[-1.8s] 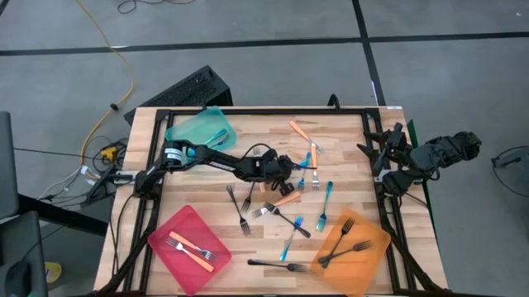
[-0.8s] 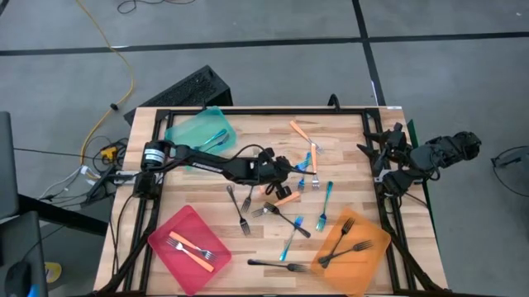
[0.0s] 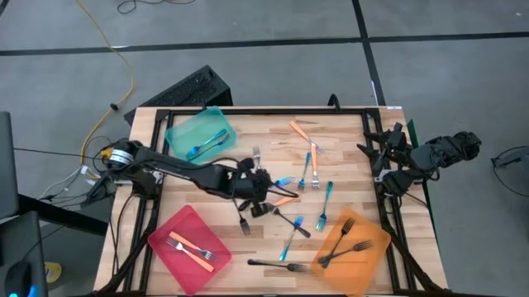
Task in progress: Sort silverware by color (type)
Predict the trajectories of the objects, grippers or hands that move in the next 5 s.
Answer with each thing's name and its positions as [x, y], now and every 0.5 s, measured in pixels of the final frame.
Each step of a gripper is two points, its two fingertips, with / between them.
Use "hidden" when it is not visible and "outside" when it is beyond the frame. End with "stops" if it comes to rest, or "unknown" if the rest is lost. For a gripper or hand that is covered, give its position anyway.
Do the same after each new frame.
metallic blue fork: [266, 186] [228, 188] [210, 173] [205, 153] [206, 146] [207, 141] [206, 135] [204, 129] [204, 128] [202, 126] [198, 128]
robot's left gripper: [266, 185]/[266, 185] [229, 189]/[229, 189] [209, 167]/[209, 167] [204, 146]/[204, 146] [207, 141]/[207, 141] [208, 139]/[208, 139] [205, 126]/[205, 126] stops

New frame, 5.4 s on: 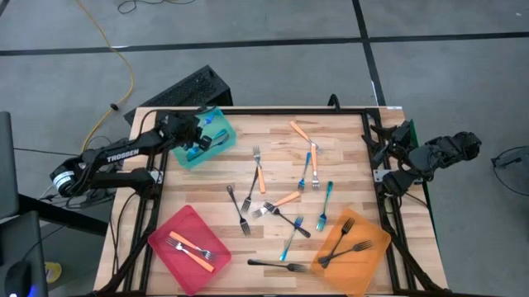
robot's left gripper: [202, 130]/[202, 130] [200, 128]/[201, 128] [200, 132]/[200, 132] [201, 135]/[201, 135] [203, 136]/[203, 136] [201, 138]/[201, 138] [201, 139]/[201, 139] [200, 138]/[203, 140] [200, 131]/[204, 134] [202, 125]/[206, 127] [222, 128]/[224, 130]

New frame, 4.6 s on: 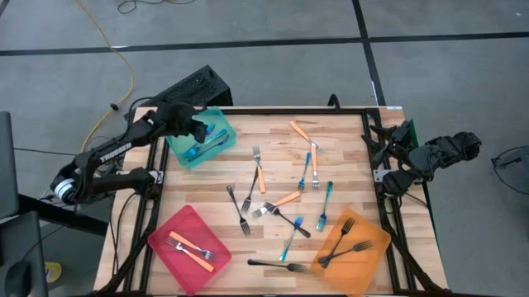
robot's left gripper: [205, 124]/[208, 127] [225, 128]/[227, 132] [230, 134]/[233, 137] [229, 132]/[232, 135] [230, 132]/[232, 136] [244, 164]/[244, 169] [242, 183]/[240, 188] [238, 202]/[234, 206] [240, 205]/[236, 209] stops

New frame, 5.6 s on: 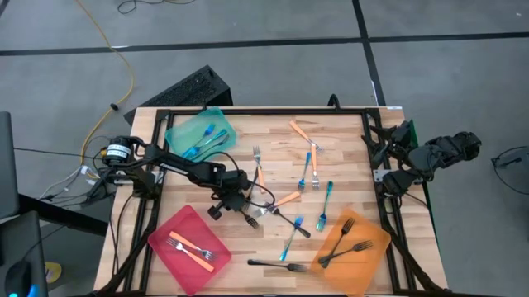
black fork: [240, 210] [246, 205] [252, 206] [273, 202] [303, 184] [320, 180] [347, 200] [358, 216] [354, 223] [350, 229] [343, 233]
silver fork with wooden handle: [276, 205] [279, 200] [282, 197] stops
robot's left gripper: [239, 208]/[239, 208] [244, 204]/[244, 204] [247, 205]/[247, 205] [267, 204]/[267, 204] [304, 182]/[304, 182] [316, 180]/[316, 180] [350, 201]/[350, 201] [361, 226]/[361, 226] [358, 229]/[358, 229] [350, 232]/[350, 232] [345, 234]/[345, 234]

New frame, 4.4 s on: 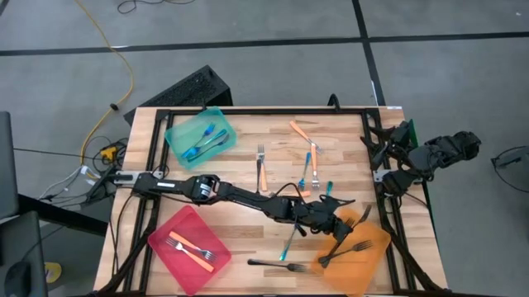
black fork: [351, 229] [344, 233] [341, 233] [339, 233] [338, 234] [337, 238] [337, 238] [338, 242] [342, 248] [345, 254] [345, 254]
robot's left gripper: [353, 231]/[353, 231] [346, 233]/[346, 233] [343, 233]/[343, 233] [340, 231]/[340, 231] [340, 234]/[340, 234] [339, 238]/[339, 238] [339, 239]/[340, 239] [342, 237]/[343, 238] [363, 235]/[363, 236] [338, 187]/[338, 187] [266, 98]/[266, 98]

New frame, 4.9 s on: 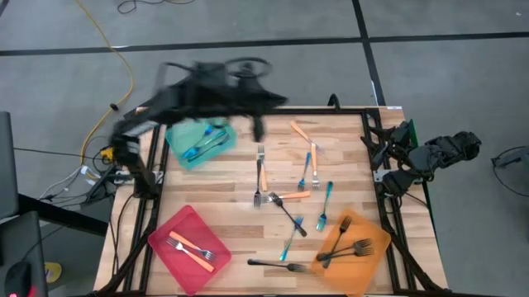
silver fork with wooden handle: [285, 196] [285, 196] [285, 196] [285, 196] [285, 196] [285, 196] [285, 196] [285, 196] [285, 196] [286, 195] [296, 184]
robot's left gripper: [286, 102]/[286, 102] [210, 106]/[210, 106] [244, 154]/[244, 154] [273, 165]/[275, 170] [295, 175]/[295, 183] [296, 188]/[295, 197] [296, 186]/[295, 196] [296, 188]/[295, 197] [293, 191]/[293, 197] [295, 193]/[295, 195] [306, 184]/[306, 186]

